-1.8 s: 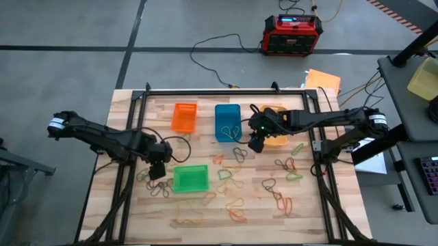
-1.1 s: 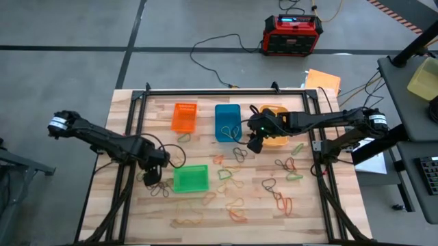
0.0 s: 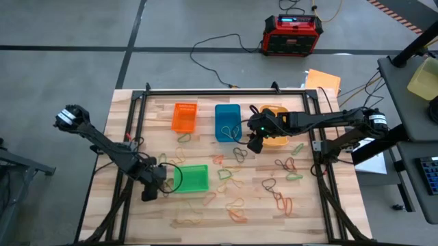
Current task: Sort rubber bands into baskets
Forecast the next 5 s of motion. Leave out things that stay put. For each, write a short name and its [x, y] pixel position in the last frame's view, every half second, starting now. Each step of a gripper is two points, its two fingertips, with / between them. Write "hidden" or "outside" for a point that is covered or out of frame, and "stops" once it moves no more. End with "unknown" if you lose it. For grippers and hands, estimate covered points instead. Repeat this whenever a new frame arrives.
black rubber band: [159, 189] hidden hidden [162, 183] hidden hidden hidden hidden [163, 179] stops
robot's left gripper: [156, 182]/[156, 188] [158, 187]/[158, 187] [152, 179]/[152, 179] [152, 177]/[152, 178] [157, 185]/[157, 190] [154, 185]/[155, 186] [152, 186]/[152, 186] [153, 172]/[153, 172] [152, 171]/[152, 171] [153, 172]/[153, 172] [156, 166]/[157, 167]

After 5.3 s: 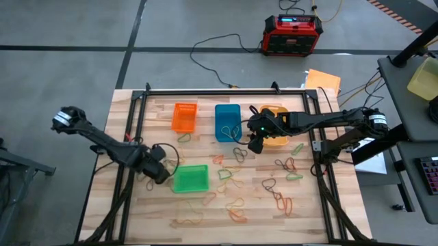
black rubber band: hidden hidden hidden [169, 178] [176, 175] [186, 171] [189, 176] [191, 180] stops
robot's left gripper: [158, 163]/[160, 166] [160, 166]/[163, 169] [161, 167]/[162, 168] [162, 165]/[162, 165] [172, 158]/[172, 158] [184, 164]/[184, 164] [186, 172]/[186, 172] [186, 168]/[187, 171] [187, 164]/[187, 169] [187, 149]/[186, 154] [187, 141]/[187, 147]
robot's right gripper: [248, 136]/[250, 129] [248, 136]/[250, 129] [248, 136]/[250, 129] [249, 137]/[251, 130] [249, 137]/[251, 130] [249, 137]/[251, 130] [248, 137]/[251, 131] [248, 138]/[251, 131] [248, 140]/[250, 134] [243, 151]/[246, 145] [244, 167]/[243, 160]

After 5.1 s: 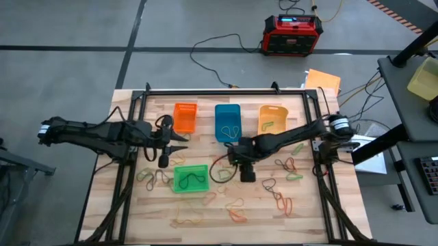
yellow rubber band: [231, 168] hidden hidden hidden [223, 147] [220, 127] [220, 120] [221, 118] [227, 103] [227, 107] [226, 119]
robot's left gripper: [188, 142]/[188, 147] [185, 141]/[185, 146] [184, 136]/[184, 141] [183, 134]/[183, 139] [182, 132]/[182, 137] [181, 122]/[182, 127] [179, 115]/[181, 120] [178, 110]/[180, 115] [181, 96]/[183, 99] [186, 98]/[188, 102] [190, 101]/[191, 105]
robot's right gripper: [240, 168]/[239, 162] [233, 172]/[232, 165] [233, 172]/[233, 169] [232, 167]/[232, 167] [223, 138]/[223, 138] [217, 118]/[217, 118] [220, 113]/[220, 113] [221, 104]/[221, 104] [227, 85]/[227, 85] [229, 101]/[229, 101] [228, 111]/[228, 107]

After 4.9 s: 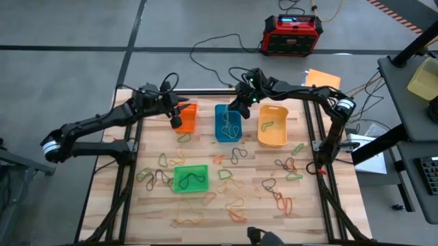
robot's right gripper: [228, 110]/[228, 108] [232, 114]/[233, 109] [254, 147]/[256, 144] [276, 172]/[281, 169] [286, 176]/[292, 173] [285, 180]/[290, 177] [285, 181]/[287, 180] [283, 179]/[283, 179] [262, 155]/[262, 155] [265, 124]/[265, 124] [273, 115]/[274, 115]

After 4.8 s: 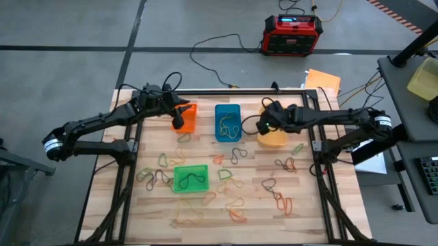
robot's left gripper: [190, 103]/[191, 106] [190, 103]/[191, 106] [192, 106]/[193, 109] [199, 126]/[200, 129] [201, 142]/[201, 146] [203, 146]/[203, 149] [215, 155]/[214, 158] [220, 159]/[219, 162] stops
robot's right gripper: [271, 116]/[271, 116] [272, 116]/[275, 115] [268, 119]/[272, 117] [257, 140]/[259, 138] [260, 170]/[261, 167] [247, 178]/[247, 175] [250, 167]/[251, 163] [252, 163]/[253, 159] stops

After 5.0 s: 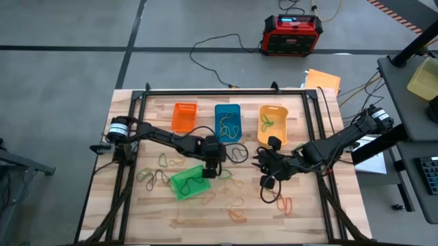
robot's left gripper: [219, 157]/[218, 162] [219, 156]/[218, 161] [214, 155]/[214, 160] [176, 186]/[175, 187] [173, 179]/[173, 179] [177, 174]/[177, 174] [194, 183]/[194, 183] [197, 178]/[197, 178] [193, 170]/[193, 170] [218, 161]/[218, 161] [222, 160]/[222, 160]

